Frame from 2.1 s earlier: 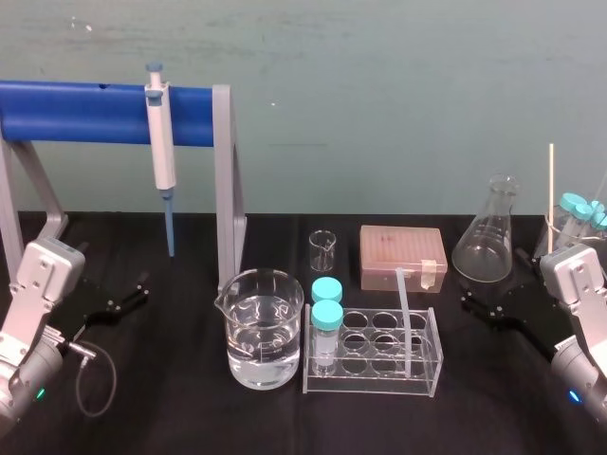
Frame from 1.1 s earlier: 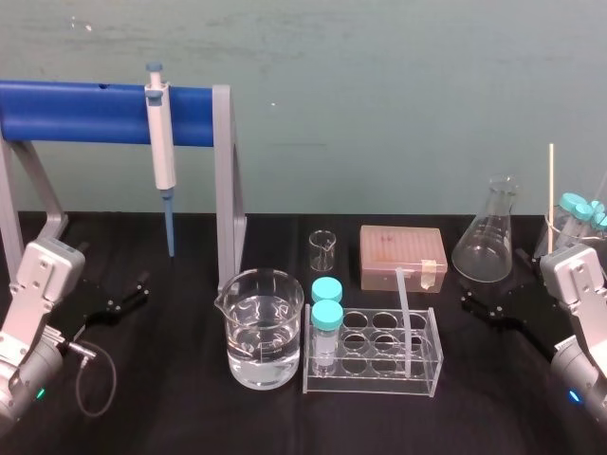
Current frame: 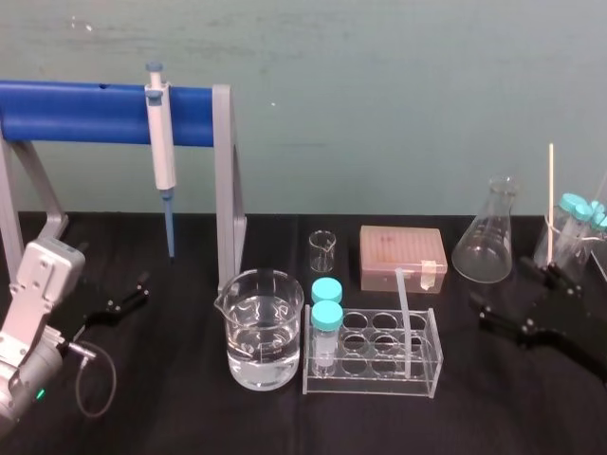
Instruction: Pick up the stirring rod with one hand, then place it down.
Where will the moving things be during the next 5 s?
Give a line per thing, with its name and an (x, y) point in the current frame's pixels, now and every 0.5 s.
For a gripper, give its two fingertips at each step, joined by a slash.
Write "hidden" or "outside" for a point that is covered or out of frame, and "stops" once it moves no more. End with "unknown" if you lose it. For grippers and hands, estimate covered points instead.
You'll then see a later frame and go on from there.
translucent white stirring rod: (405, 321) (405, 321) (405, 321) (405, 321) (405, 321) (405, 321) (405, 319) (406, 317) (414, 298) (436, 201) (441, 185)
robot's right gripper: (470, 299)/(516, 268) (446, 327)/(481, 289) (401, 325)/(434, 284) (375, 316)/(411, 274) (365, 317)/(403, 274) (368, 314)/(400, 277) (377, 304)/(393, 287) (387, 298)/(391, 294) (396, 275)/(400, 271) (426, 176)/(430, 173) (430, 160)/(433, 156)

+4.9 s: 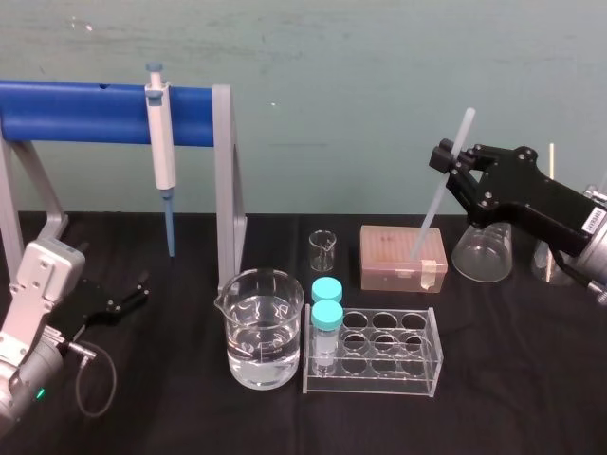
translucent white stirring rod: (442, 183) (438, 192) (436, 201) (436, 206) (436, 210) (434, 216) (433, 220) (432, 234) (438, 264) (429, 278) (422, 299)
robot's right gripper: (432, 157)/(436, 154) (428, 166)/(432, 163) (426, 174)/(430, 170) (425, 179)/(429, 175) (425, 184)/(429, 181) (423, 190)/(427, 186) (421, 195)/(425, 191) (419, 203)/(423, 199) (424, 243)/(428, 239) (413, 254)/(417, 250) (406, 275)/(409, 271)

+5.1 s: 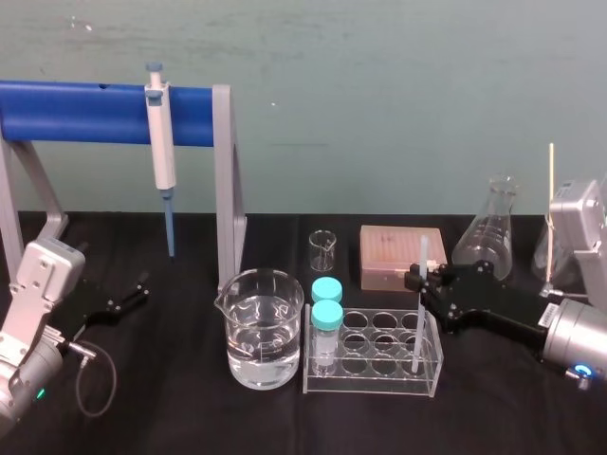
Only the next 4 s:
translucent white stirring rod: (421, 303) (416, 311) (414, 310) (412, 312) (412, 312) (406, 312) stops
robot's right gripper: (405, 281)/(408, 277) (400, 290)/(403, 286) (398, 289)/(401, 285) (395, 292)/(398, 288) (395, 292)/(399, 287) (384, 299)/(402, 277) (382, 302)/(416, 263) (424, 321)/(457, 283) (474, 263)/(524, 240)

